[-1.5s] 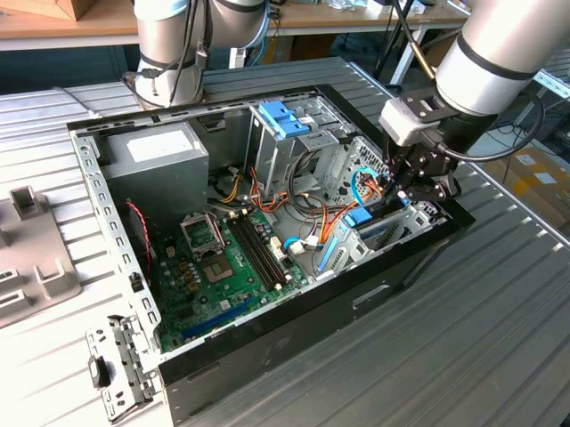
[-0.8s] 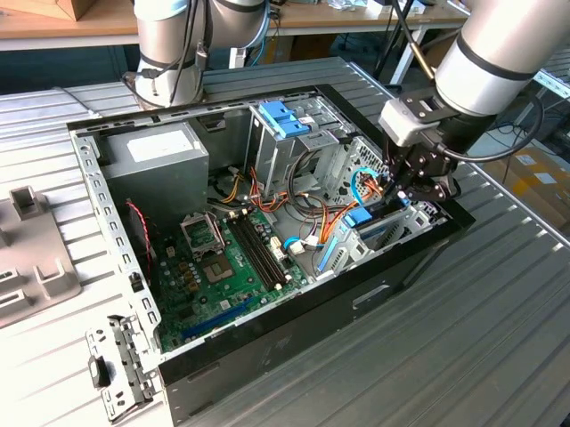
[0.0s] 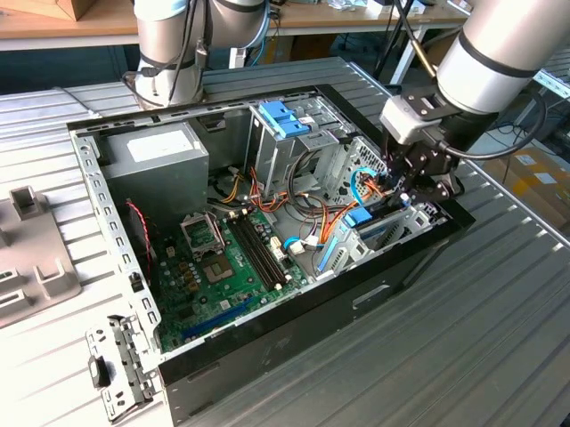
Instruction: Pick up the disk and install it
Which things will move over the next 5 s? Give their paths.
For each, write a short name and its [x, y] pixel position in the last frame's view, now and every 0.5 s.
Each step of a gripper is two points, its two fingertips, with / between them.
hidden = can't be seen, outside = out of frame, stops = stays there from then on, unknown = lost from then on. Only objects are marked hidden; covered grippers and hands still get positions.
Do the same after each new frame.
gripper: [390, 188]/[399, 199] [393, 183]/[402, 195] [397, 188]/[398, 189] [396, 190]/[396, 190] [394, 193]/[394, 193] [393, 194]/[394, 194] [394, 193]/[394, 193] [397, 189]/[397, 190] [401, 186]/[401, 186] [405, 183]/[405, 183] [408, 180]/[408, 180]

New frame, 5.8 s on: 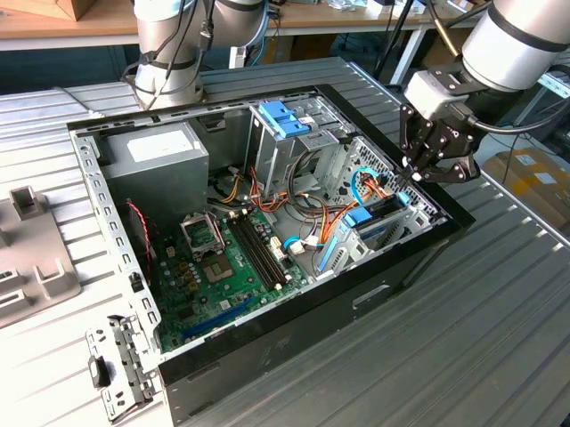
gripper: [409, 178]/[409, 178] [409, 178]/[409, 178] [407, 175]/[412, 181] [404, 171]/[415, 185] [406, 166]/[418, 181] [407, 162]/[418, 177] [404, 163]/[415, 178] [397, 163]/[408, 178] [391, 162]/[402, 177] [387, 165]/[397, 180] [385, 167]/[395, 182]

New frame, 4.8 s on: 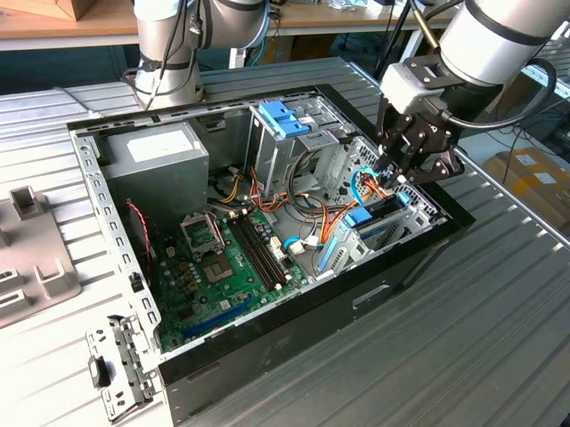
gripper: [386, 166]/[396, 181] [383, 169]/[394, 184] [383, 169]/[393, 184] [385, 173]/[390, 181] [386, 175]/[389, 179] [386, 175]/[389, 179] [388, 177]/[390, 181] [390, 180]/[393, 183] [392, 182]/[395, 186] stops

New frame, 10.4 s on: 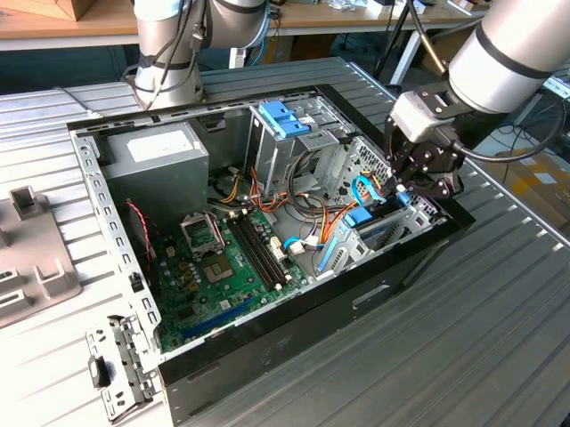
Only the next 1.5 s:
gripper: [394, 187]/[394, 187] [402, 182]/[402, 183] [409, 177]/[409, 178] [415, 171]/[415, 172]

